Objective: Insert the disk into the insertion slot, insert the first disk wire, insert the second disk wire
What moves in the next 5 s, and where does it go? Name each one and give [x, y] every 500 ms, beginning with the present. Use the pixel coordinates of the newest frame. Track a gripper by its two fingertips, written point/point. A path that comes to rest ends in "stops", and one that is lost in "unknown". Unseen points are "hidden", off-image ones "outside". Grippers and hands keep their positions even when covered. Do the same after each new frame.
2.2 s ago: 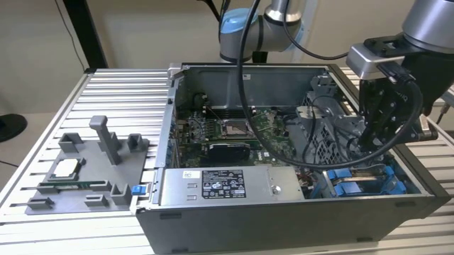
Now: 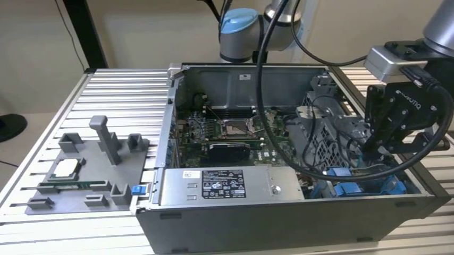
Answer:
gripper: [369, 154]/[369, 154] [371, 156]/[371, 156] [374, 160]/[374, 160] stops

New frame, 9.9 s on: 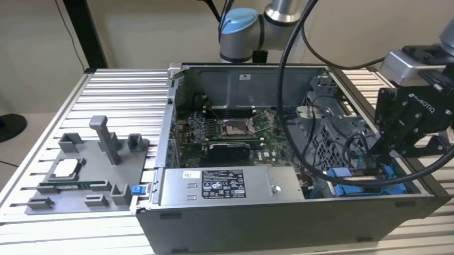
gripper: [379, 156]/[379, 156] [383, 154]/[383, 154] [387, 153]/[387, 153] [392, 151]/[392, 151] [393, 151]/[393, 151] [393, 151]/[393, 151] [393, 151]/[393, 151] [384, 127]/[417, 168] [384, 129]/[417, 170] [383, 130]/[416, 172] [384, 131]/[415, 175]

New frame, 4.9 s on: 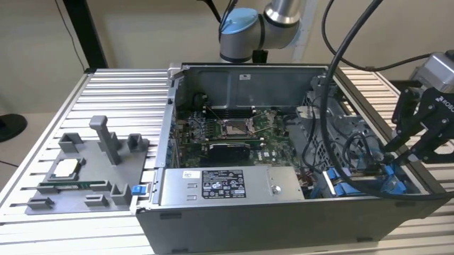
dark blue disk wire: [365, 139] [365, 139] [365, 139] [365, 139] [365, 139] [364, 138] [364, 137] [363, 136] [363, 135] [360, 133] [356, 133]
gripper: [384, 131]/[416, 175] [383, 130]/[413, 174] [383, 131]/[413, 176] [382, 131]/[411, 176] [381, 129]/[409, 174] [382, 130]/[407, 172] [388, 153]/[388, 153] [388, 153]/[388, 153] [388, 150]/[388, 150] [385, 147]/[385, 147] [380, 147]/[380, 147]

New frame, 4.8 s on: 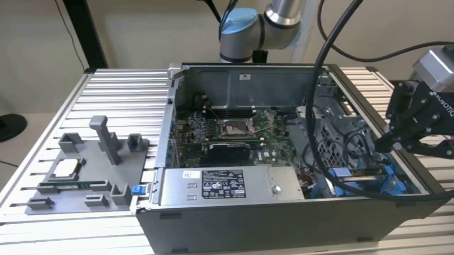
dark blue disk wire: [358, 132] [354, 133] [350, 135] [348, 137] stops
gripper: [382, 147]/[382, 147] [378, 148]/[378, 148] [373, 151]/[373, 151] [368, 154]/[368, 154] [365, 156]/[365, 156] [365, 156]/[365, 156] [367, 156]/[367, 156] [371, 156]/[371, 156] stops

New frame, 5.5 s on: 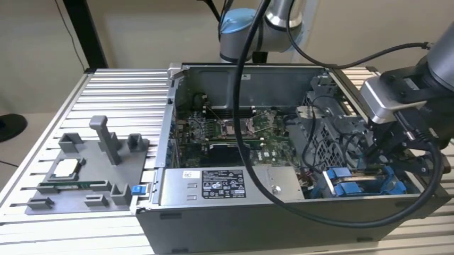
gripper: [372, 157]/[372, 157] [371, 159]/[371, 159] [370, 162]/[370, 162] [368, 164]/[368, 164] stops

